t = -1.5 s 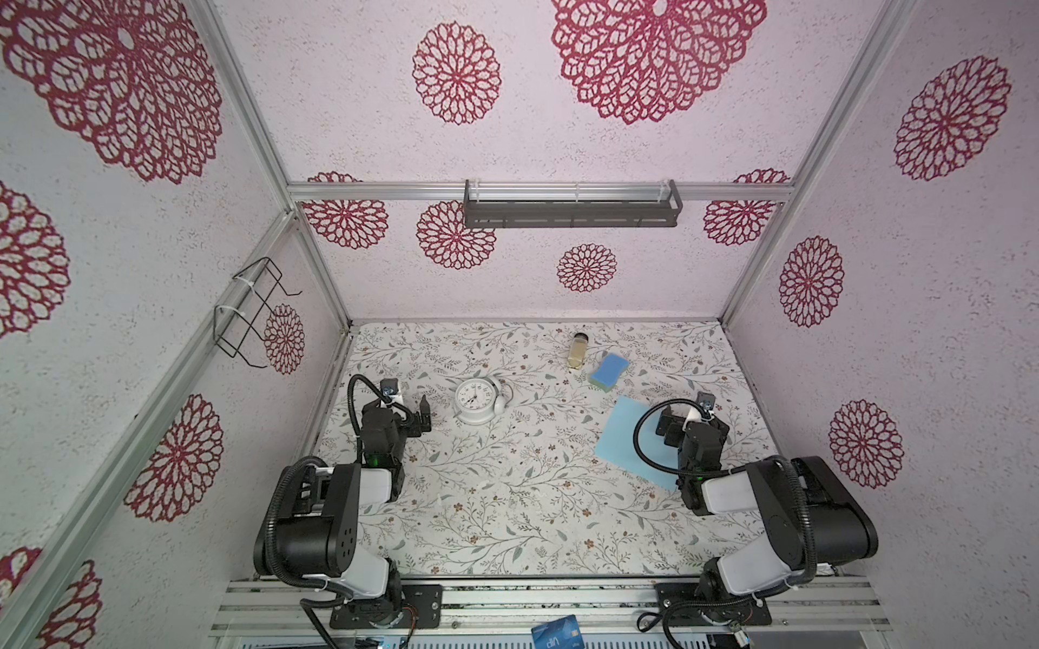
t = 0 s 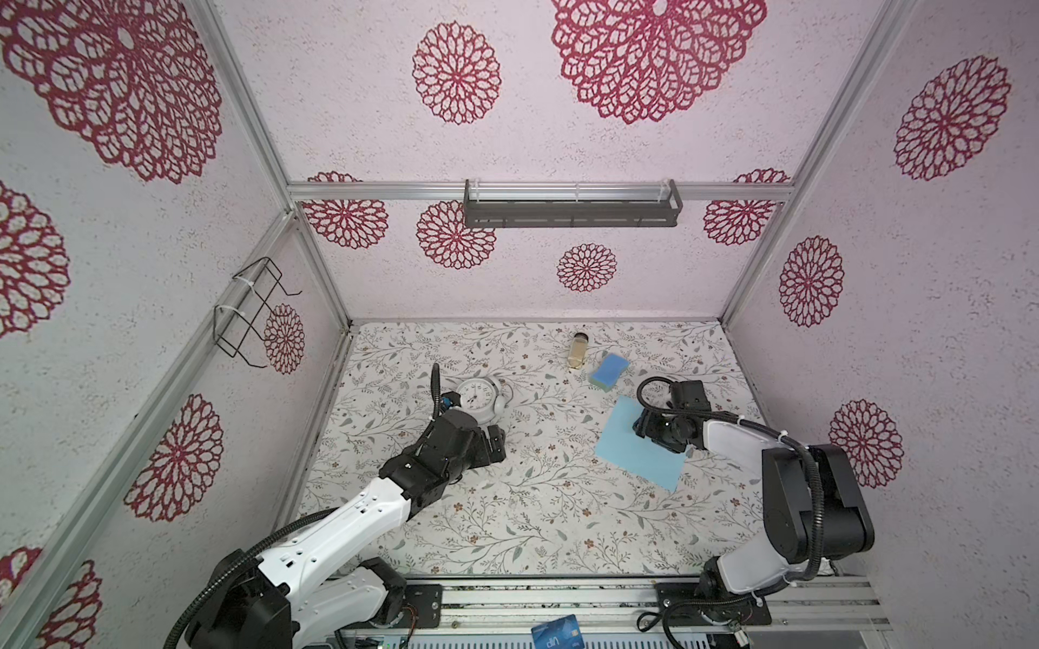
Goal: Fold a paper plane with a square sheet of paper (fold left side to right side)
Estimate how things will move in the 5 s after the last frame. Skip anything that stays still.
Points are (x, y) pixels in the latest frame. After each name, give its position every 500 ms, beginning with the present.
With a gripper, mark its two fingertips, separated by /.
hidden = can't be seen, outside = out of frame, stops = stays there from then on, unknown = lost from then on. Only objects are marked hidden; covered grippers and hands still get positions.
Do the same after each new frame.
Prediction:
light blue paper sheet: (646, 441) (611, 447) (589, 454) (575, 462) (575, 462) (578, 461) (578, 458) (568, 443) (552, 415) (547, 418) (553, 431)
robot's left gripper: (465, 443)/(504, 434) (470, 443)/(508, 433) (479, 450)/(517, 440) (538, 444)/(545, 443) (551, 458)/(555, 458) (556, 466)/(558, 466) (564, 468)/(567, 468) (519, 429)/(548, 427) (496, 411)/(525, 411) (521, 411)/(533, 412) (528, 419)/(529, 419)
robot's right gripper: (634, 426)/(656, 437) (609, 435)/(628, 441) (563, 461)/(582, 460) (602, 429)/(624, 435) (610, 451)/(632, 458) (598, 443)/(619, 450) (593, 446)/(608, 451) (583, 417)/(588, 417) (566, 392)/(570, 392) (562, 398)/(567, 399) (579, 414)/(599, 420)

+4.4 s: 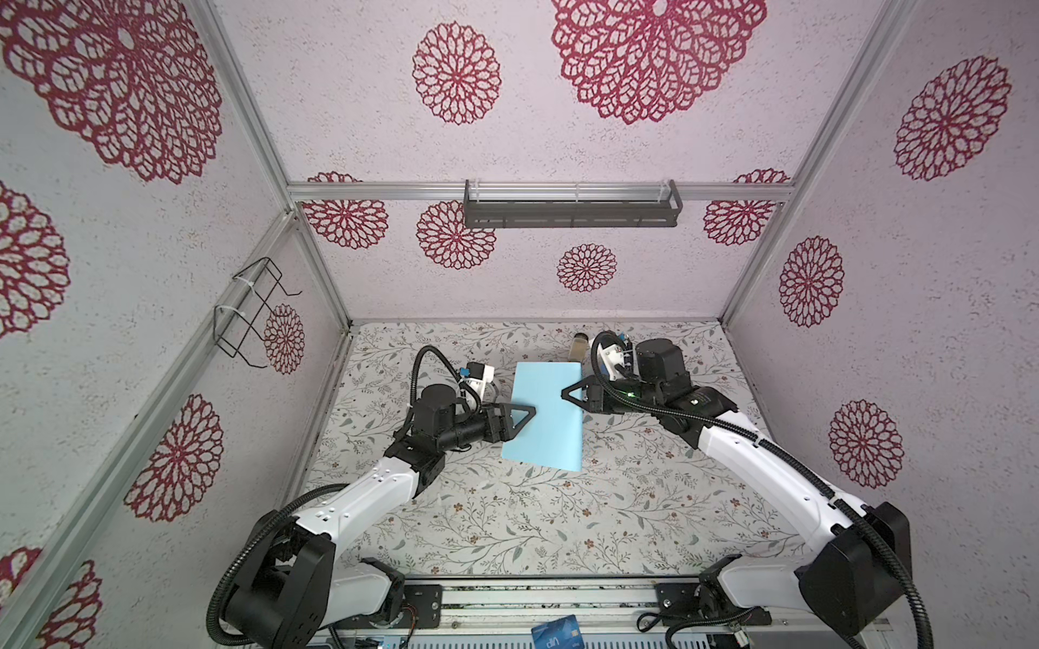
light blue paper sheet: (545, 415) (552, 428) (563, 466) stops
robot's left gripper: (517, 410)/(534, 411) (527, 417)/(527, 417) (541, 465)/(542, 464) (529, 460)/(530, 460) (524, 464)/(525, 464) (541, 447)/(560, 447) (542, 456)/(567, 457) (543, 457)/(567, 458) (543, 458)/(568, 460) (545, 454)/(572, 457) (527, 437)/(555, 439)
robot's right gripper: (562, 393)/(566, 394) (566, 413)/(581, 416) (610, 438)/(629, 445) (589, 466)/(592, 466) (583, 463)/(583, 463) (581, 462)/(581, 462) (579, 461)/(580, 461) (579, 445)/(583, 447) (564, 435)/(574, 443) (561, 439)/(561, 439) (564, 439)/(565, 439)

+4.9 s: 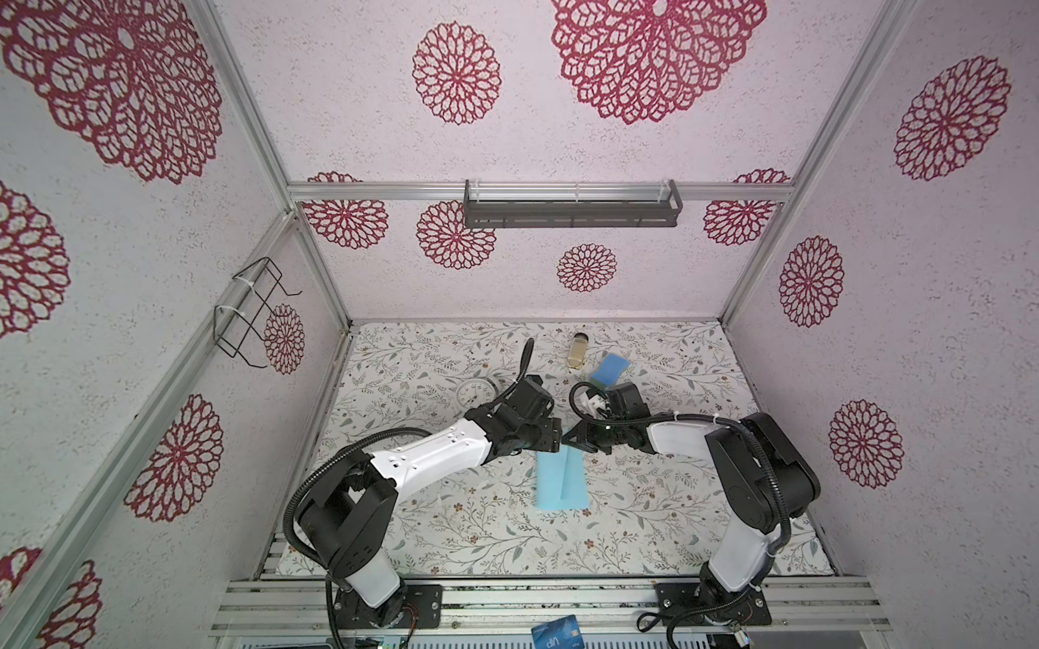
robot's left gripper: (533, 432)/(562, 435) (531, 453)/(555, 457) (542, 459)/(559, 462) (543, 462)/(560, 464) (542, 462)/(559, 463) stops
robot's right gripper: (563, 439)/(564, 440) (572, 438)/(573, 439) (575, 436)/(579, 438) (590, 437)/(599, 442) (591, 453)/(592, 454) (574, 446)/(575, 446) (581, 444)/(582, 444) (590, 452)/(591, 453) (580, 463)/(581, 463) (567, 464)/(568, 464) (567, 466)/(567, 466)

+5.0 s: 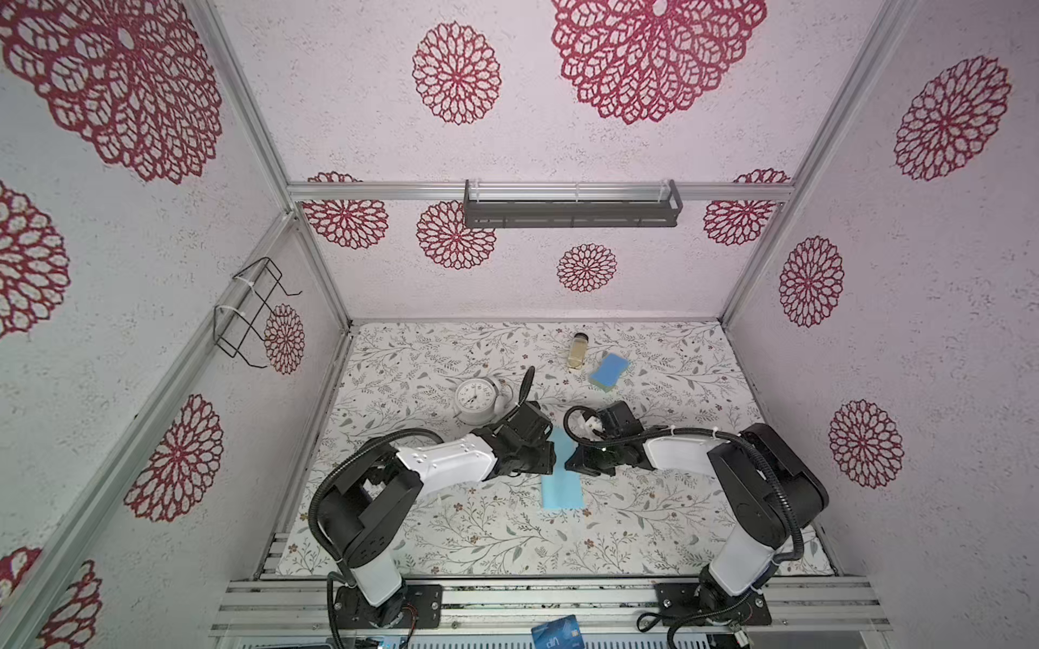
robot's right gripper: (567, 466)/(567, 466) (566, 465)/(567, 466) (566, 465)/(567, 466) (565, 465)/(566, 465) (582, 441)/(583, 442) (577, 445)/(588, 451) (563, 444)/(575, 452) (558, 455)/(564, 460) (556, 452)/(560, 455) (556, 452)/(557, 453) (562, 455)/(566, 460)

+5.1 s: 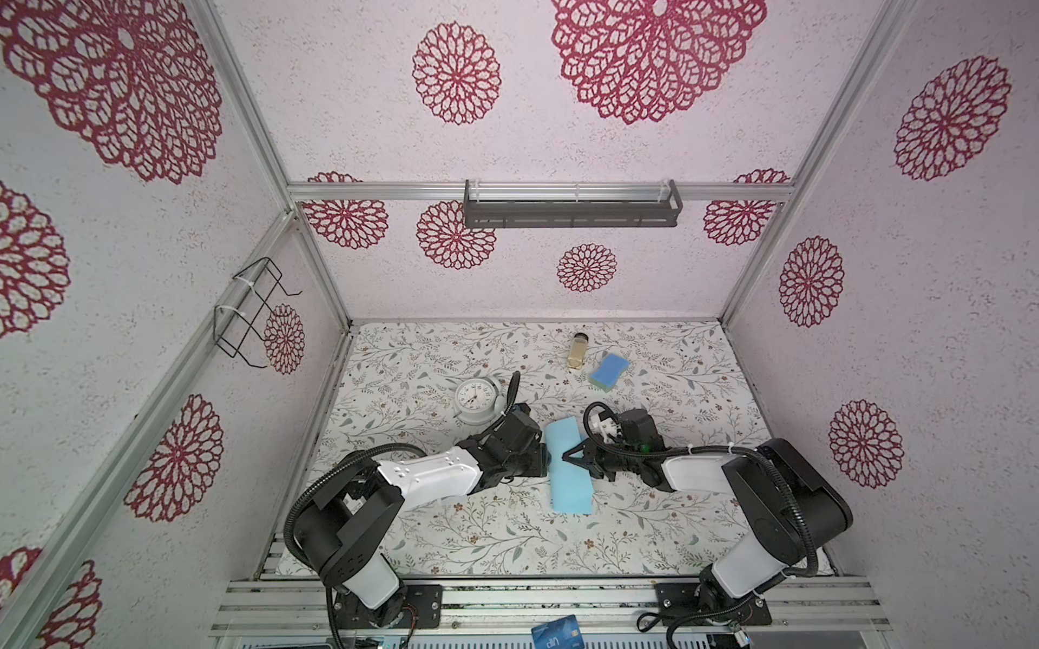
robot's right gripper: (564, 456)/(568, 461) (576, 454)/(583, 461) (598, 450)/(604, 456) (601, 466)/(602, 467) (597, 462)/(597, 463) (598, 453)/(598, 454) (584, 460)/(585, 460) (583, 463)/(584, 463) (583, 461)/(583, 462) (592, 449)/(593, 449) (594, 455)/(594, 456)

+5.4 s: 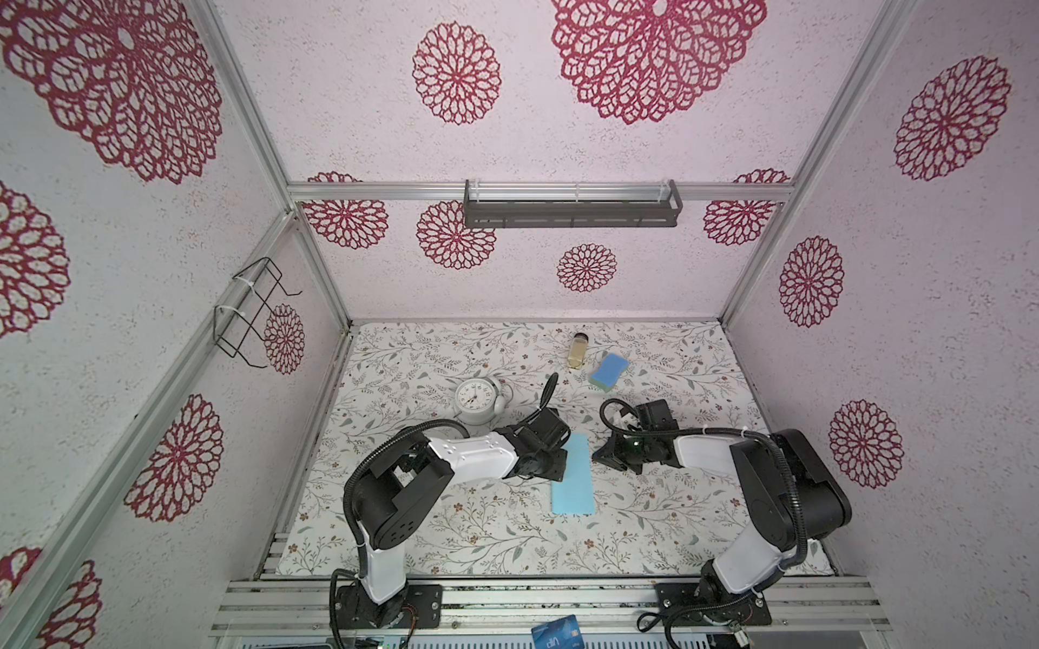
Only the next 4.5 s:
robot's left gripper: (546, 464)/(565, 468) (547, 464)/(566, 467) (548, 464)/(566, 467) (548, 463)/(567, 467) (562, 447)/(573, 449) (558, 467)/(559, 467) (551, 458)/(552, 459) (553, 450)/(554, 450) (553, 435)/(553, 435) (552, 437)/(552, 437)

